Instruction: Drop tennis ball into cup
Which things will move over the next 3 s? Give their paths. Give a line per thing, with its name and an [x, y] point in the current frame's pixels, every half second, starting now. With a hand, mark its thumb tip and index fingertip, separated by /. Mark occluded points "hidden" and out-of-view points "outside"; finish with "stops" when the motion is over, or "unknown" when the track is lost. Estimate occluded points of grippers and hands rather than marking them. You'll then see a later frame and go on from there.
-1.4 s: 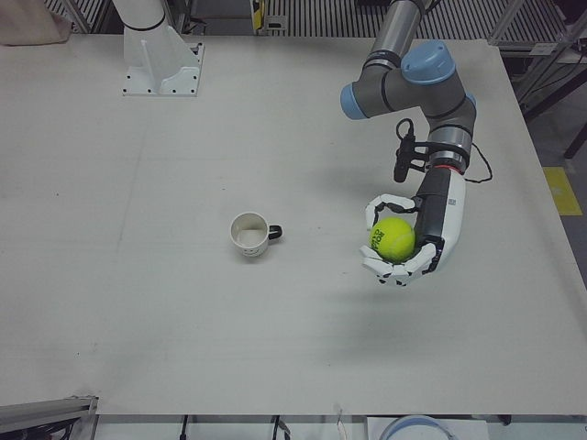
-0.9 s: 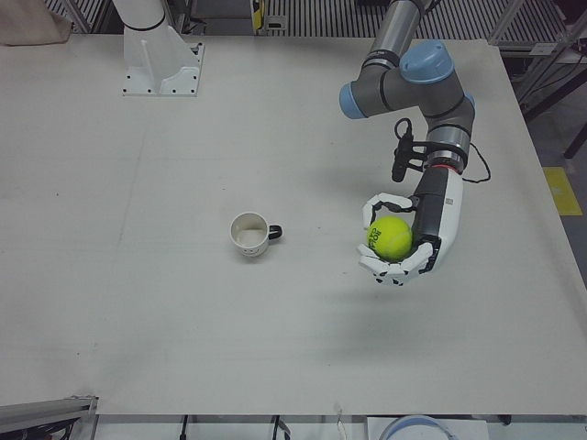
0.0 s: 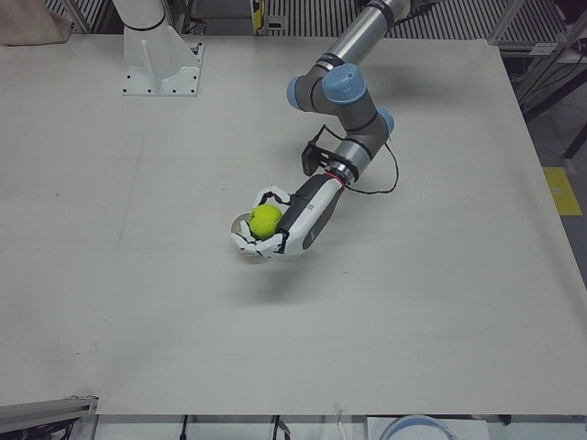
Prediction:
yellow tennis ball: [266, 221] [258, 218] [249, 214] [242, 212] [243, 215] [250, 228] [252, 235]
white five-fingered robot hand: [256, 208]/[243, 223] [246, 205]/[231, 225] [237, 202]/[219, 228] [229, 199]/[209, 230] [228, 197]/[208, 232] [231, 195]/[214, 239] [236, 199]/[222, 236]

